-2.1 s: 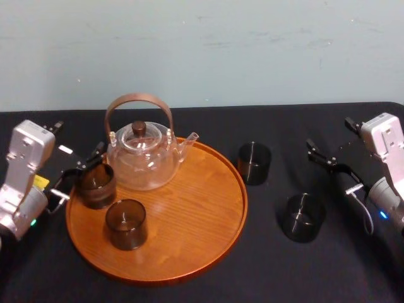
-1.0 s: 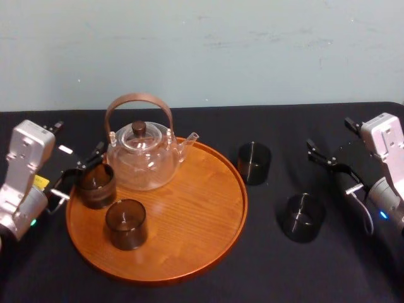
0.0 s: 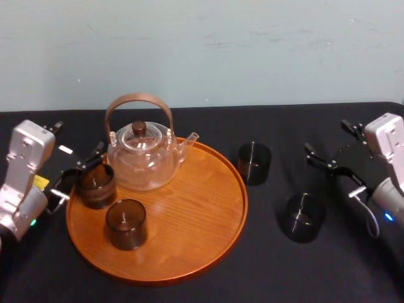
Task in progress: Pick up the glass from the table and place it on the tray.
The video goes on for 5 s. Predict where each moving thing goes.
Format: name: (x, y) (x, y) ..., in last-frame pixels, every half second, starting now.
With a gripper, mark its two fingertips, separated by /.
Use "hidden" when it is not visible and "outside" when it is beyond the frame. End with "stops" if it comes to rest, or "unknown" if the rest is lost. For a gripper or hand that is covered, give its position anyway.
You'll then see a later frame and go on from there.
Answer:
smoky glass cup: (304, 218) (304, 218) (304, 218) (304, 218) (304, 218) (304, 218) (301, 218) (302, 218) (302, 218) (302, 217) (300, 211)
robot's right gripper: (308, 143)/(343, 123) (317, 160)/(350, 138) (321, 194)/(350, 167) (318, 219)/(343, 190) (312, 228)/(336, 199) (304, 231)/(327, 203) (298, 230)/(321, 203) (288, 224)/(311, 197) (286, 223)/(309, 196) (287, 221)/(307, 197) (287, 216)/(307, 192)

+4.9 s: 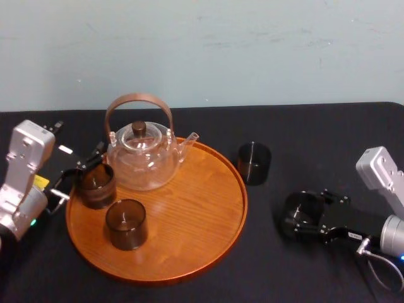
smoky glass cup: (302, 215) (291, 192) (249, 179) (211, 190) (196, 212) (191, 224) (191, 227) stops
robot's right gripper: (287, 219)/(308, 195) (275, 196)/(295, 171) (232, 183)/(250, 156) (193, 196)/(208, 167) (178, 222)/(192, 192) (176, 229)/(190, 200) (177, 233)/(192, 205) (178, 236)/(192, 207) (178, 237)/(193, 206) (178, 236)/(194, 205) (206, 231)/(222, 200)

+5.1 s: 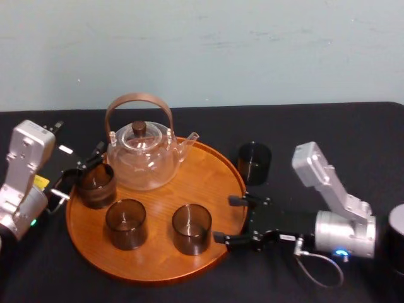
robot's right gripper: (213, 232)/(228, 200) (249, 222)/(265, 190) (274, 185)/(298, 163) (279, 174)/(305, 157) (267, 171)/(292, 153) (256, 167)/(281, 150) (249, 164)/(274, 146) (243, 163)/(268, 144) (240, 163)/(265, 144) stops

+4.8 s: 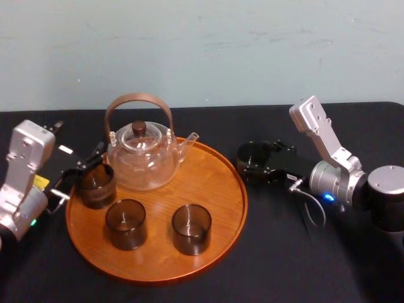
smoky glass cup: (253, 163) (260, 150) (244, 146) (228, 142) (218, 150) (212, 165) (210, 176) (210, 180) (209, 183) stops
robot's right gripper: (241, 162)/(263, 145) (249, 149)/(272, 131) (254, 120)/(279, 98) (224, 133)/(245, 108) (202, 157)/(220, 131) (200, 171)/(218, 145) (198, 179)/(216, 155) (199, 183)/(217, 159) (199, 184)/(218, 159) (199, 185)/(219, 158) (204, 187)/(223, 160)

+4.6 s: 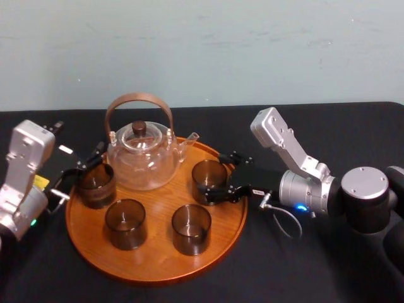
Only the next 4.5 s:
robot's right gripper: (199, 185)/(219, 158) (208, 188)/(228, 162) (237, 188)/(258, 162) (268, 163)/(294, 140) (287, 138)/(320, 121) (285, 153)/(318, 139) stops

